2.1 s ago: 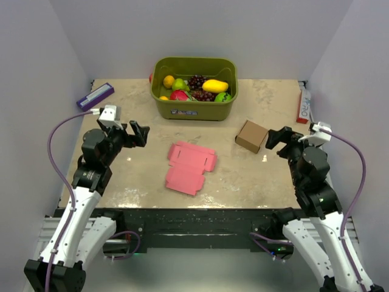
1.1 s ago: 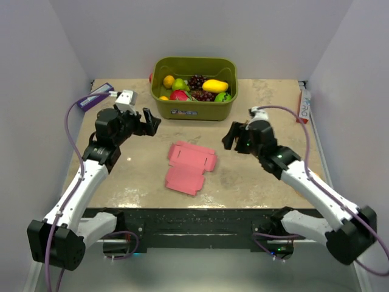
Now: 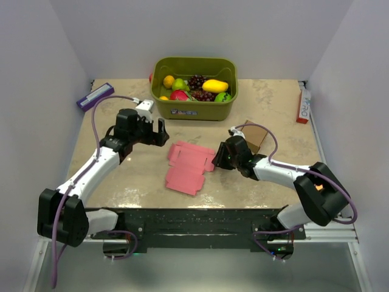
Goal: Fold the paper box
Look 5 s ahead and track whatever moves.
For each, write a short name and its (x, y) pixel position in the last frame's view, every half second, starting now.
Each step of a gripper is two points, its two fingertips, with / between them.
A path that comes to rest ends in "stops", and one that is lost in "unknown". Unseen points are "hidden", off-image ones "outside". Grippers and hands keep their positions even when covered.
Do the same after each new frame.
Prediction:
pink paper box: (190, 167) (190, 167) (192, 167) (194, 154) (200, 149) (199, 152) (198, 154) (199, 157) (201, 158) stops
robot's left gripper: (151, 132)/(168, 137) (157, 138)/(173, 142) (156, 141)/(173, 144) (154, 121)/(171, 129) (163, 128)/(177, 136) (167, 128)/(179, 136) (173, 132)/(176, 134) (175, 134)/(175, 134) (181, 139)/(181, 139) (183, 142)/(183, 142) (187, 145)/(187, 145)
robot's right gripper: (213, 161)/(218, 162) (212, 161)/(216, 162) (213, 161)/(213, 161) (221, 146)/(221, 146) (228, 142)/(229, 142) (226, 144)/(226, 144) (225, 145)/(225, 145) (228, 139)/(246, 141) (215, 142)/(224, 151) (212, 135)/(216, 147) (212, 138)/(215, 151)

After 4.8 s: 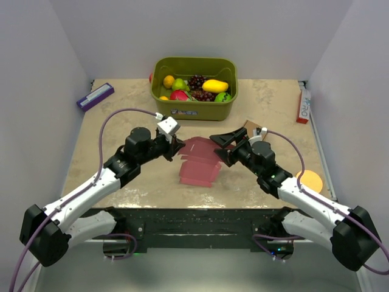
pink paper box: (201, 160) (204, 160) (204, 161) (201, 165) (199, 167) (198, 169) (198, 172) (198, 174) stops
robot's left gripper: (185, 143)/(185, 143) (189, 147)/(189, 147) (190, 147)/(190, 147) (189, 147)/(189, 147) (189, 149)/(189, 149) (188, 150)/(188, 150) (188, 149)/(188, 149) (189, 152)/(189, 152) stops
robot's right gripper: (211, 137)/(215, 149) (213, 138)/(216, 151) (216, 138)/(218, 149) (216, 143)/(217, 147) (213, 147)/(214, 149) (213, 148)/(214, 154) (202, 148)/(208, 159) (197, 148)/(205, 159) (197, 150)/(203, 158) (203, 150)/(207, 154) (203, 150)/(211, 155)

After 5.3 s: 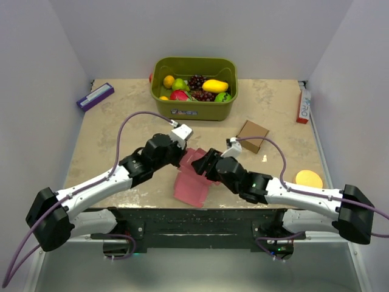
pink paper box: (196, 176) (201, 173) (202, 173) (204, 172) (204, 172) (203, 173) (203, 174) (203, 175) (205, 175) (207, 175) (220, 173)
robot's left gripper: (186, 151)/(186, 151) (187, 148)/(187, 148) (189, 149)/(189, 149) (189, 149)/(189, 149) (192, 150)/(192, 150) (190, 149)/(190, 149) (191, 151)/(191, 151) (192, 153)/(192, 153) (193, 154)/(193, 154) (194, 157)/(194, 157) (188, 152)/(200, 166)
robot's right gripper: (193, 162)/(204, 166) (182, 169)/(194, 171) (180, 167)/(191, 170) (185, 169)/(190, 170) (195, 169)/(199, 171) (202, 156)/(215, 164) (209, 147)/(217, 159) (216, 149)/(220, 163) (217, 151)/(220, 163) (217, 155)/(218, 158) (217, 157)/(217, 157)

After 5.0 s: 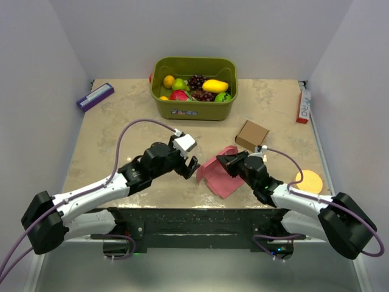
pink paper box: (221, 172) (223, 173) (226, 178) (227, 177) (228, 177) (230, 177) (231, 177) (232, 177) (233, 176) (232, 177) (230, 178)
robot's left gripper: (187, 151)/(200, 164) (178, 157)/(193, 167) (178, 167)/(192, 176) (189, 176)/(199, 185) (201, 173)/(209, 181) (206, 174)/(215, 184) (209, 174)/(219, 186) (214, 173)/(220, 180) (216, 172)/(220, 176) (213, 165)/(217, 168) (215, 162)/(218, 163)
robot's right gripper: (217, 157)/(217, 157) (221, 162)/(221, 162) (227, 165)/(227, 165) (227, 166)/(227, 166) (227, 166)/(227, 166) (228, 166)/(228, 166) stops

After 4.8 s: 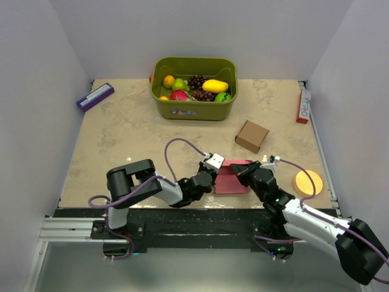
pink paper box: (232, 177) (226, 179) (209, 178) (206, 182) (203, 182) (205, 183) (205, 183) (206, 174) (206, 166) (204, 169) (205, 169)
robot's left gripper: (215, 162)/(218, 164) (209, 163)/(211, 164) (192, 164)/(194, 165) (192, 168)/(193, 169) (189, 167)/(190, 168) (189, 165)/(190, 166) (186, 166)/(191, 168) (179, 162)/(196, 170) (172, 151)/(191, 155) (178, 141)/(195, 143) (181, 146)/(196, 148)
robot's right gripper: (231, 166)/(231, 166) (230, 164)/(237, 173) (228, 164)/(244, 168) (224, 176)/(238, 177) (226, 181)/(226, 181) (228, 181)/(228, 181) (228, 181)/(228, 181) (230, 176)/(230, 176) (226, 170)/(226, 170) (218, 171)/(233, 169) (215, 171)/(230, 173)

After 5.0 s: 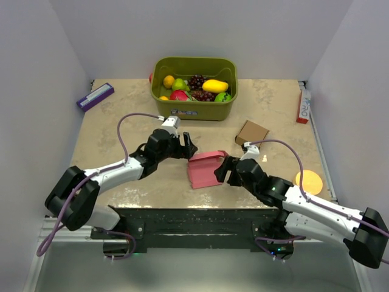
robot's left gripper: (181, 146)/(196, 148) (177, 156)/(191, 155) (181, 156)/(192, 156) (183, 156)/(192, 156) stops
robot's right gripper: (215, 171)/(230, 173) (216, 158)/(232, 161) (212, 153)/(225, 154) (210, 152)/(222, 153) (210, 151)/(221, 153) (209, 152)/(217, 154) (210, 154)/(212, 155) (213, 152)/(222, 158) (220, 169)/(223, 170) (222, 163)/(222, 163) (219, 160)/(219, 160)

